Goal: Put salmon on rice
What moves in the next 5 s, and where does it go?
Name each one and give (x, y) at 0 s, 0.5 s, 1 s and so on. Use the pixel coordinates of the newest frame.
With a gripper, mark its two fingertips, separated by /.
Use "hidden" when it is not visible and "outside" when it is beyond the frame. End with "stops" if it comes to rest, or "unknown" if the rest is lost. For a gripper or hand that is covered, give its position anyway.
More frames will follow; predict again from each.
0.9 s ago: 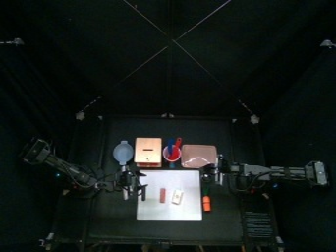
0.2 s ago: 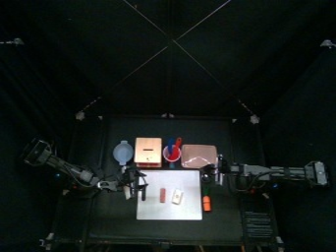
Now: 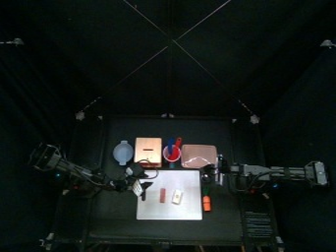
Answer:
pink salmon slice: (163, 195) (163, 195) (163, 195) (163, 195) (163, 195) (163, 195) (163, 195) (162, 195) (169, 197) (176, 196) (177, 196)
left gripper: (153, 183)/(149, 176) (161, 193)/(162, 187) (166, 196)/(167, 190) (166, 197)/(168, 190) (166, 196)/(166, 191) (165, 196)/(164, 192) (165, 196)/(163, 193) (164, 196)/(162, 193) (171, 197)/(169, 195) (178, 197)/(176, 194) (179, 197)/(177, 194)

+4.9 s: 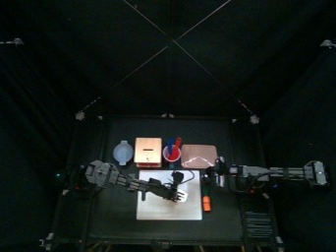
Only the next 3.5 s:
left gripper: (179, 197)/(177, 194) (179, 197)/(177, 194) (180, 197)/(178, 194) (180, 198)/(178, 194) (180, 198)/(179, 193) (181, 198)/(181, 192) (170, 192)/(169, 184) (156, 186)/(154, 175)

